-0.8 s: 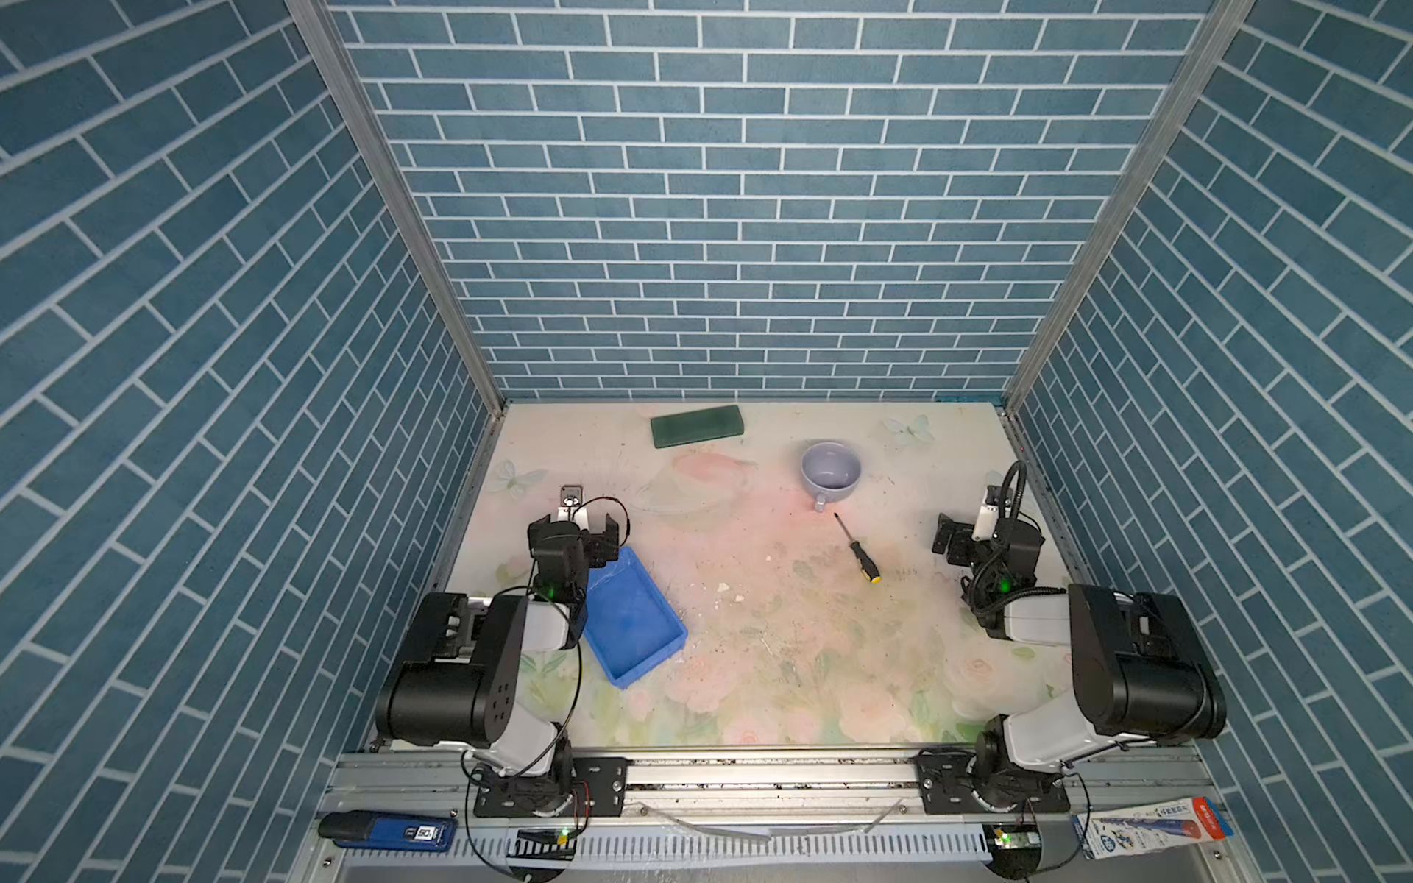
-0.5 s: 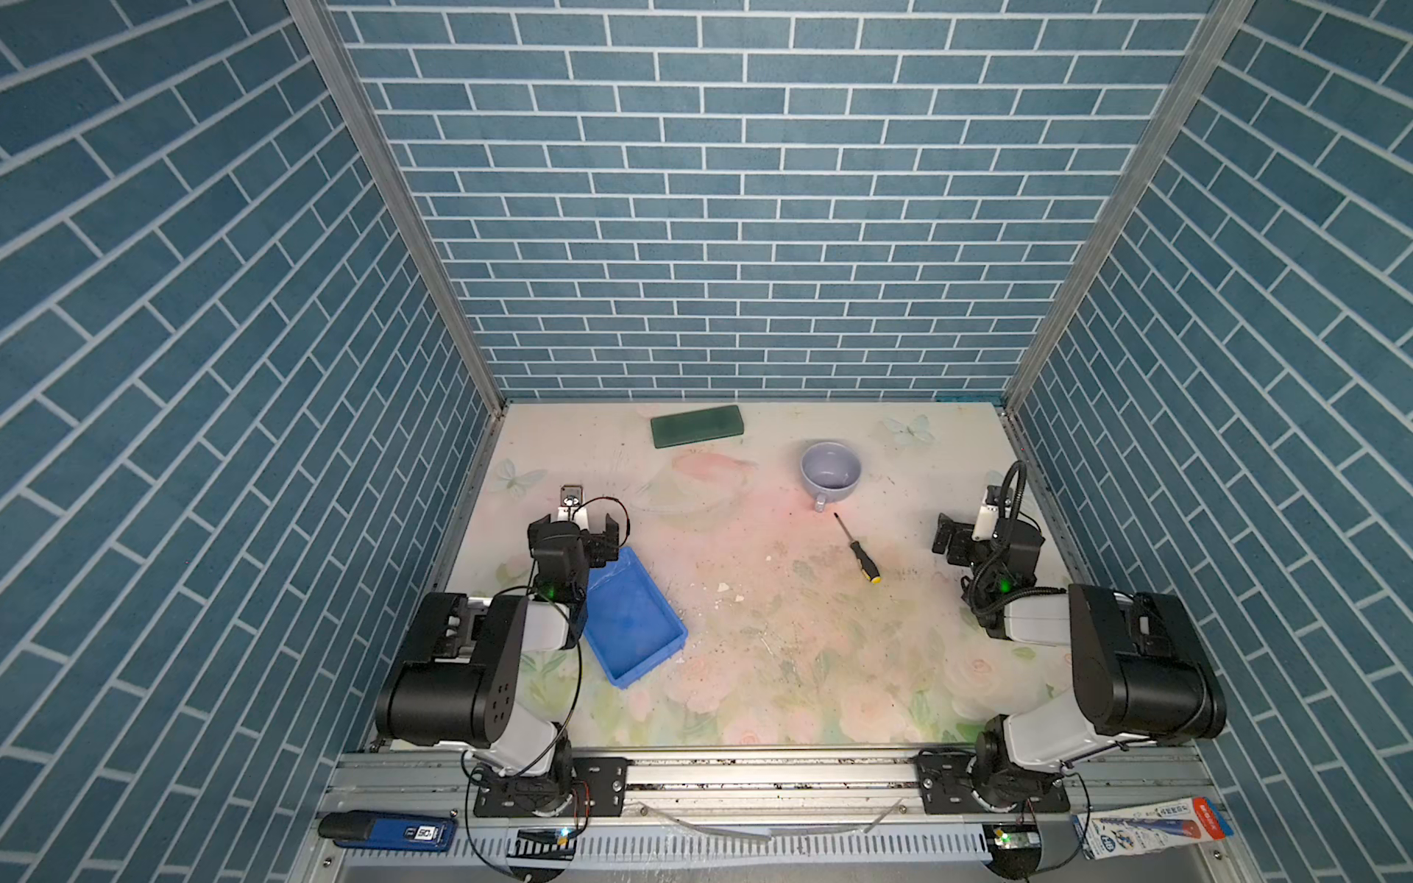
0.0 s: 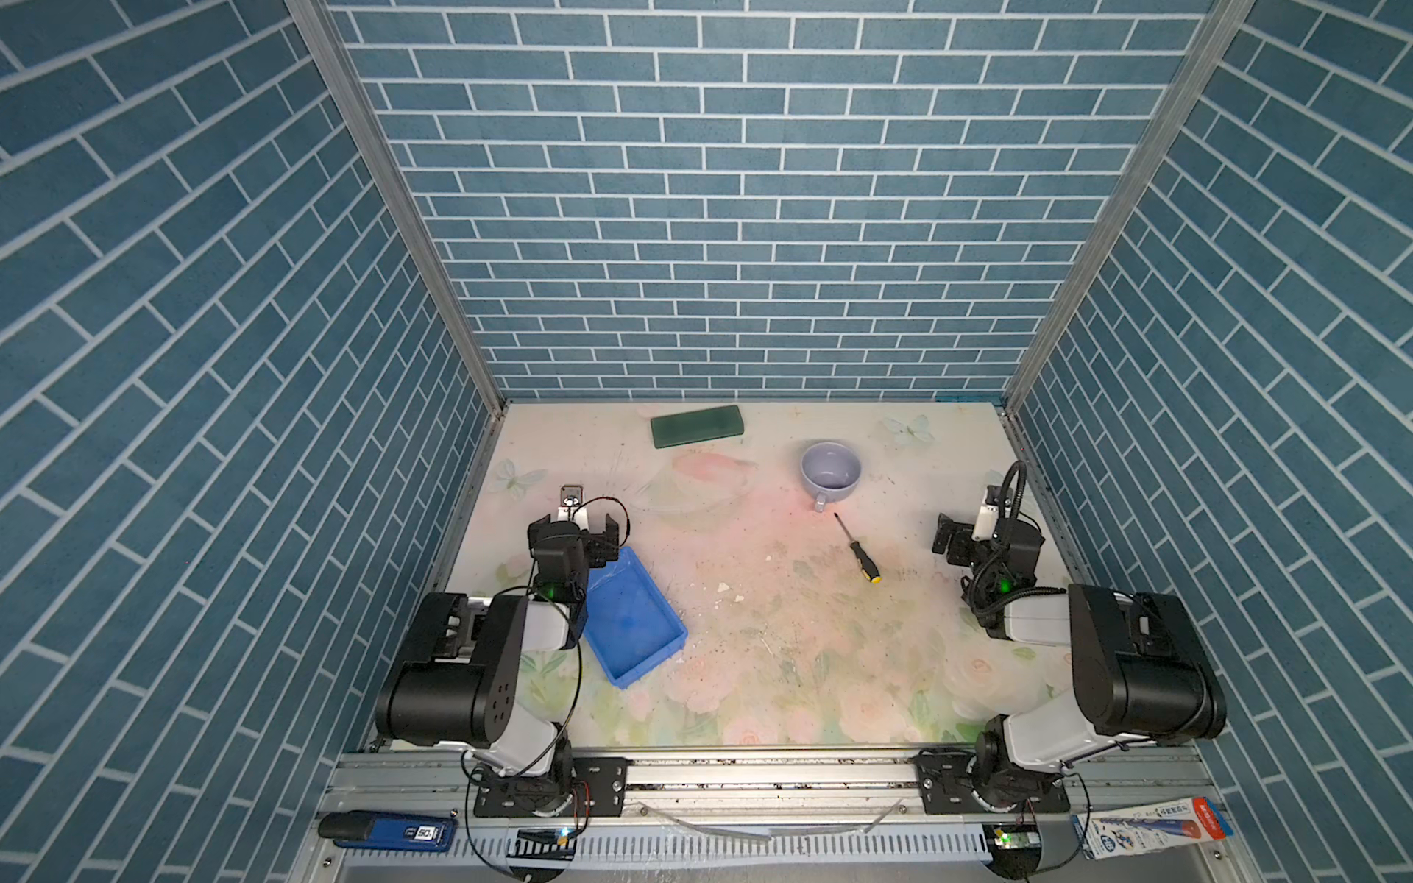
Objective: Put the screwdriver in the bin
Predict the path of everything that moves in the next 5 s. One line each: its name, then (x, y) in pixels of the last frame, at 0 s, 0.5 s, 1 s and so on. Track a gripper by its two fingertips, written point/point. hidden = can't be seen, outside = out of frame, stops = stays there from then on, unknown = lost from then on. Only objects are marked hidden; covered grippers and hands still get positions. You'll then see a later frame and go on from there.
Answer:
black and yellow screwdriver: (859, 550) (859, 550) (859, 550) (859, 550) (859, 550) (859, 550) (864, 547) (882, 531) (868, 497) (824, 480) (799, 479)
left gripper: (534, 523)/(612, 517) (535, 508)/(612, 503) (611, 476)/(678, 502) (703, 503)/(740, 553) (757, 524)/(780, 585) (760, 530)/(786, 590) (762, 532)/(790, 590) (755, 513)/(794, 559) (767, 496)/(809, 516) (794, 488)/(823, 493) (804, 483)/(820, 485)
right gripper: (938, 521)/(1009, 525) (942, 503)/(1012, 509) (931, 499)/(995, 500) (886, 538)/(922, 519) (860, 566)/(876, 537) (862, 571)/(873, 550) (866, 569)/(875, 557) (882, 555)/(891, 548) (871, 528)/(880, 521) (835, 517)/(843, 508) (816, 522)/(825, 509)

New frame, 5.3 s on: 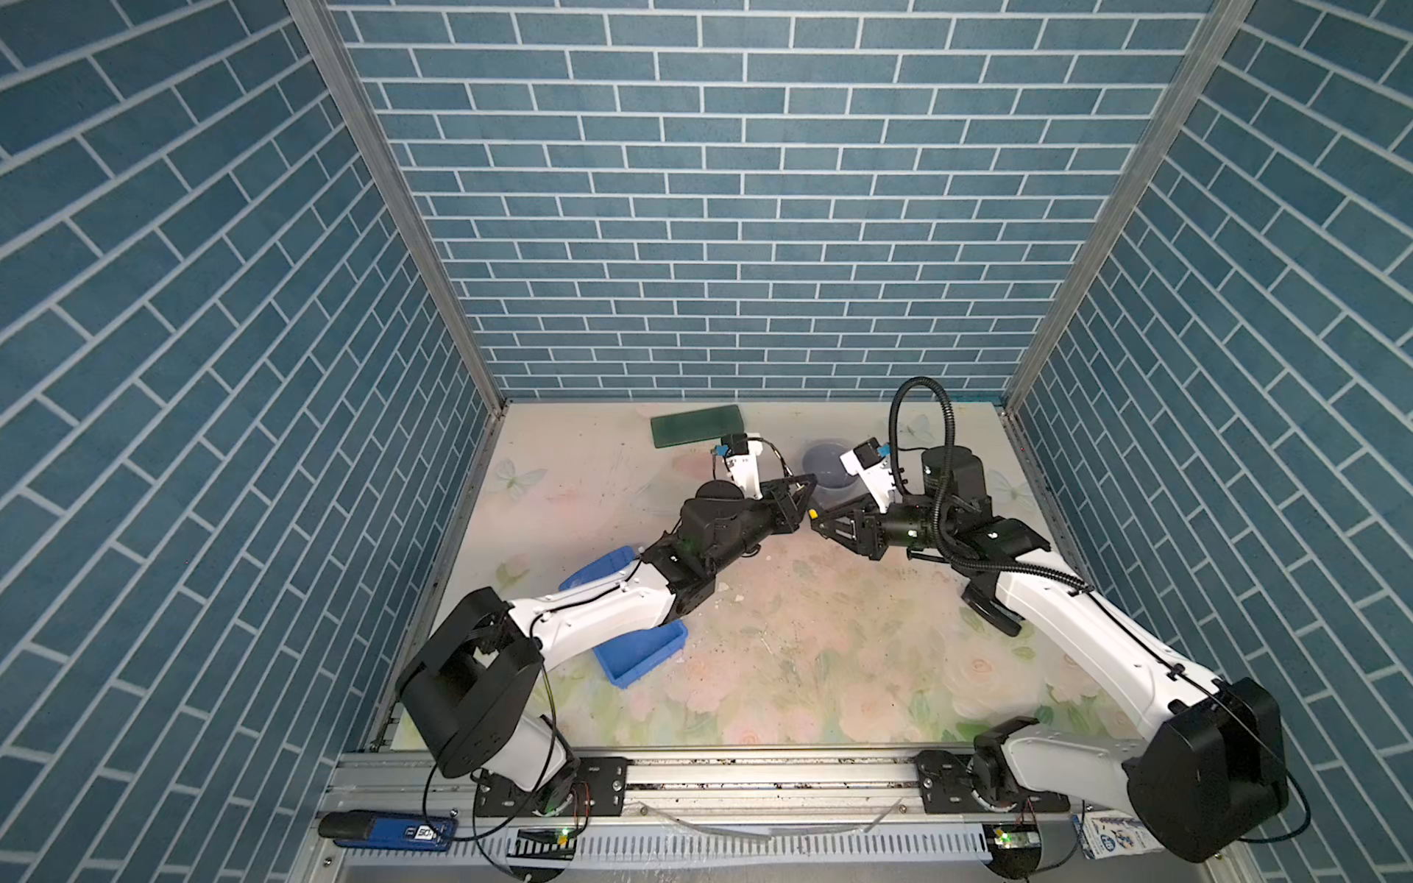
black and yellow screwdriver: (793, 479) (785, 484) (727, 524) (641, 576) (624, 609) (624, 623) (637, 618) stops
left gripper: (801, 481)/(812, 481) (795, 485)/(806, 485) (729, 518)/(740, 518) (639, 576)/(650, 574) (622, 611)/(631, 607) (620, 625)/(629, 621) (607, 610)/(642, 595) (579, 549)/(637, 538) (543, 531)/(628, 526) (543, 534)/(621, 535) (535, 523)/(613, 519)
right gripper: (810, 525)/(821, 510) (805, 530)/(821, 505) (784, 534)/(810, 500) (723, 558)/(747, 511) (709, 584)/(728, 532) (708, 589)/(726, 536) (718, 565)/(742, 515) (791, 491)/(836, 462) (883, 481)/(949, 477) (930, 522)/(998, 526) (940, 526)/(1008, 530)

